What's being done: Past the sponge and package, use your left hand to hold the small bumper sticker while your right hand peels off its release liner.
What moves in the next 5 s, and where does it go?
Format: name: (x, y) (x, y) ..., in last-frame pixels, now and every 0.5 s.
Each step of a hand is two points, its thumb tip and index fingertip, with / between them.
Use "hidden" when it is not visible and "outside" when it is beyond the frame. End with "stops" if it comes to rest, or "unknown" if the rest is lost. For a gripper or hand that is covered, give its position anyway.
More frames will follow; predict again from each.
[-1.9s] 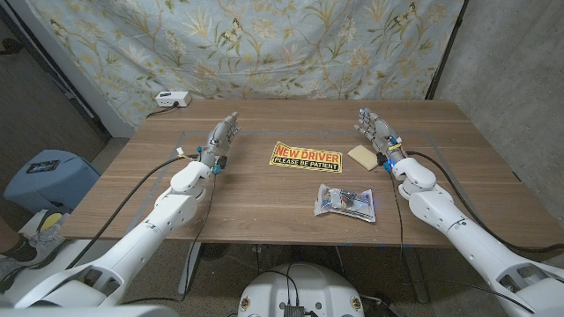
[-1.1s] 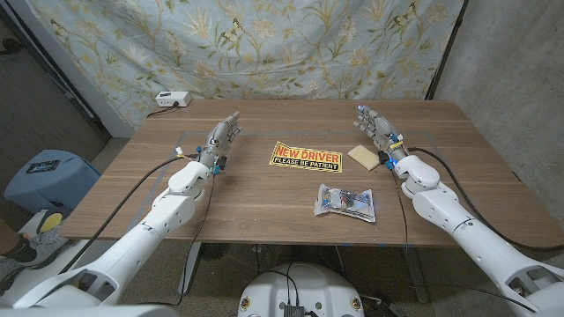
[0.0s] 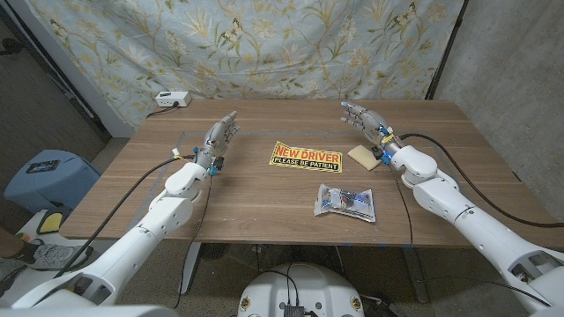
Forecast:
right robot hand: (347, 107)/(342, 104) (343, 108)/(336, 102) (335, 108)/(327, 102) (325, 110)/(318, 104) (318, 113)/(311, 107) (312, 116)/(305, 110) (307, 119)/(300, 113) (304, 122)/(297, 117) (300, 124)/(294, 121) (298, 127)/(291, 124) (295, 129)/(287, 128)

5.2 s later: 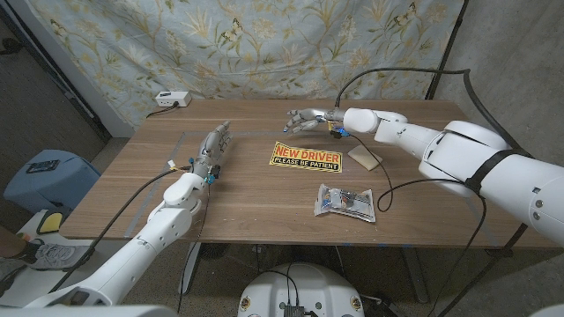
right robot hand: (293, 130)/(285, 129) (290, 134)/(283, 132) (286, 137)/(281, 135) (284, 139)/(279, 137) (284, 141)/(280, 139) (285, 142)/(280, 141) (285, 143)/(281, 142) stops

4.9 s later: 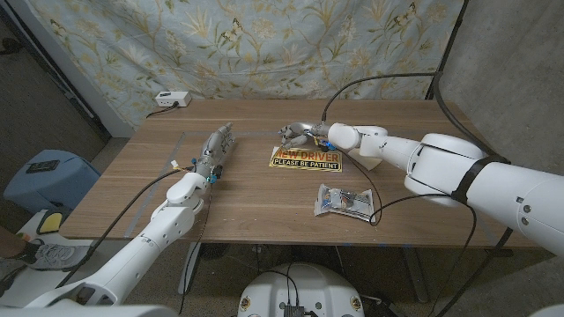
left robot hand: (231, 124)/(233, 131) (232, 124)/(234, 131) (235, 124)/(236, 131) (238, 124)/(239, 129) (239, 126)/(243, 127) (239, 128)/(245, 128) (241, 127)/(248, 128) (249, 127)/(254, 133) (254, 125)/(259, 133) (260, 124)/(263, 132) (264, 126)/(268, 133)

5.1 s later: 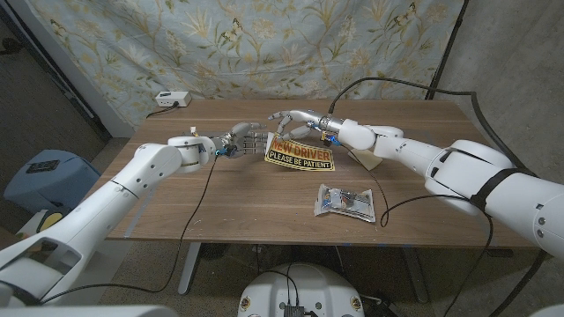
left robot hand: (265, 126)/(269, 134) (268, 129)/(270, 135) (271, 132)/(271, 137) (272, 133)/(273, 137) (272, 134)/(273, 137) (270, 134)/(273, 137) (270, 135)/(273, 137) (272, 136)/(275, 137) (276, 136)/(278, 137) (279, 137)/(281, 138) (280, 138)/(281, 139)

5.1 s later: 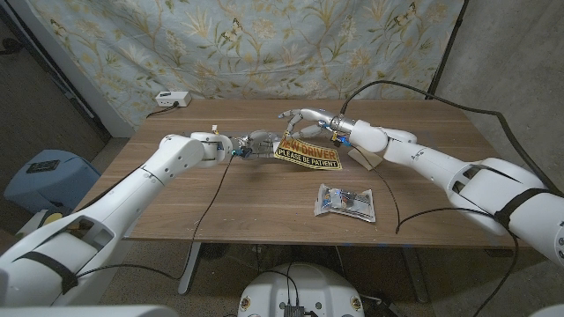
yellow bumper sticker with white liner: (307, 153) (307, 152) (306, 151) (305, 151) (304, 150) (304, 149) (301, 147) stops
right robot hand: (293, 136)/(288, 133) (293, 136)/(290, 133) (295, 134)/(291, 131) (296, 133)/(293, 129) (298, 131)/(294, 128) (299, 129)/(296, 127) (298, 129)/(294, 126) (298, 129)/(294, 125) (300, 127)/(296, 124) stops

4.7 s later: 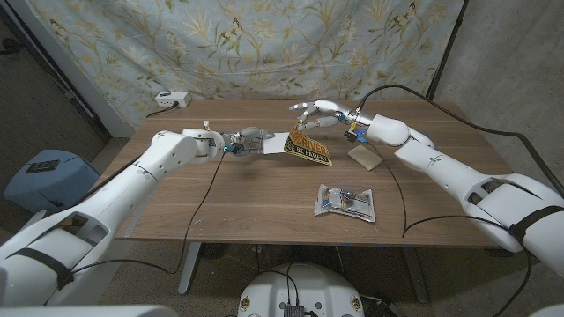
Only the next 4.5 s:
left robot hand: (274, 136)/(274, 137) (273, 136)/(273, 138) (272, 137)/(272, 139) (271, 137)/(271, 139) (269, 138)/(269, 140) (268, 139)/(268, 141) (266, 140)/(266, 141) (265, 140)/(265, 142) stops
right robot hand: (302, 127)/(299, 123) (304, 126)/(301, 122) (305, 124)/(302, 121) (305, 123)/(302, 120) (305, 122)/(302, 118) (306, 119)/(304, 115) (311, 116)/(308, 113) (316, 115)/(312, 112) (322, 114)/(318, 111) (325, 114)/(322, 110)

